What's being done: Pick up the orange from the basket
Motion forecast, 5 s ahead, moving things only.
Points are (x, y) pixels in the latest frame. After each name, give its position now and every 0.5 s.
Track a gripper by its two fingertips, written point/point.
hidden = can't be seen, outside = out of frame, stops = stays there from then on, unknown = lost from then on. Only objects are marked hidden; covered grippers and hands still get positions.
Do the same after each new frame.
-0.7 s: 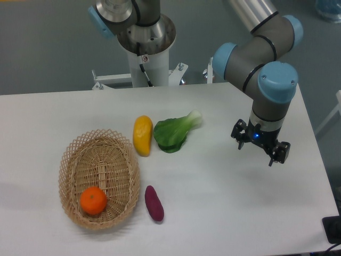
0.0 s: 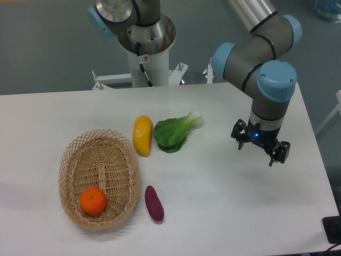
orange: (93, 201) (93, 201) (93, 201) (93, 201) (93, 201) (93, 201) (93, 201) (93, 201) (95, 201) (97, 201) (140, 194)
gripper: (270, 165)/(241, 150) (268, 165)/(240, 150) (261, 166)/(232, 153) (240, 179)/(210, 168) (194, 198)/(164, 187) (147, 206)/(119, 192) (110, 208)/(85, 191) (104, 208)/(80, 193) (105, 210)/(82, 197) (101, 207)/(87, 199) (141, 207)/(124, 201)

